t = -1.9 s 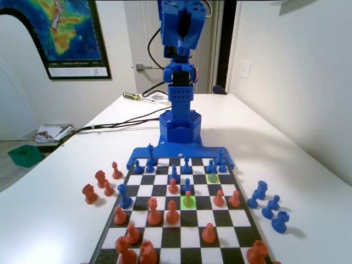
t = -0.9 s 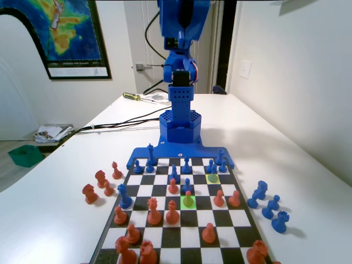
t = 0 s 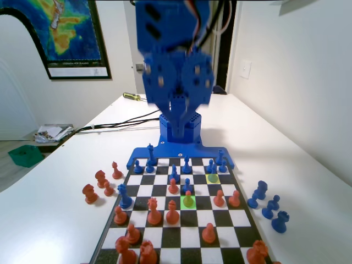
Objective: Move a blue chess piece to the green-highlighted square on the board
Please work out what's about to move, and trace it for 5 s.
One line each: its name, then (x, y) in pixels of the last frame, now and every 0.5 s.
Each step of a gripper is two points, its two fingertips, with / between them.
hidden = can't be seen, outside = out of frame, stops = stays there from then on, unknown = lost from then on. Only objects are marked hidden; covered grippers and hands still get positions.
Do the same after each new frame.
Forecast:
red pawn: (188, 200) (188, 200) (188, 200) (188, 200) (188, 200) (188, 200) (189, 199) (194, 187) (131, 157) (93, 146) (92, 160)
gripper: (173, 160)/(173, 160) (179, 195)/(187, 194) (184, 207)/(198, 206) (183, 209)/(194, 208) (184, 213)/(194, 212) (186, 213)/(190, 212) (186, 212)/(187, 212) (190, 203)/(192, 203) (130, 168)/(132, 168) (92, 154)/(92, 155) (91, 170)/(92, 170)

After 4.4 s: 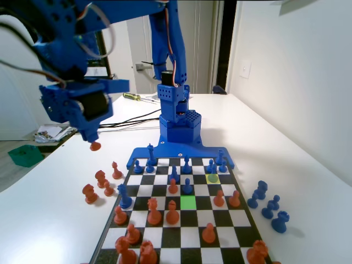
red pawn: (95, 144) (89, 157) (102, 170) stops
gripper: (93, 153)/(94, 153) (88, 166)/(88, 166) (98, 177)/(99, 177) (100, 179)/(104, 180) (94, 156)/(99, 157) (128, 154)/(134, 155) (186, 164)/(191, 164) (205, 170)/(210, 170) (210, 170)/(216, 170) (211, 176)/(219, 175) (212, 181)/(220, 181)

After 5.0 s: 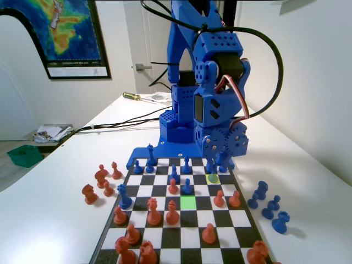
blue chess piece: (213, 174) (213, 174) (213, 174) (213, 174) (206, 179) (193, 188) (186, 195) (188, 197) stops
gripper: (212, 181)/(220, 181) (212, 185)/(219, 184) (210, 183)/(214, 182) (211, 184)/(213, 184) (206, 183)/(208, 183) (183, 198)/(185, 198) (182, 207)/(184, 207) (183, 206)/(185, 206) (185, 207)/(190, 207) (184, 199)/(196, 199) (187, 136)/(192, 135)

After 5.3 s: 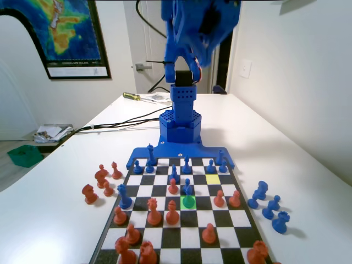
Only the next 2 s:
gripper: (202, 88)/(202, 88) (196, 77)/(196, 77) (188, 74)/(188, 74) (183, 75)/(183, 75) (180, 72)/(180, 72)

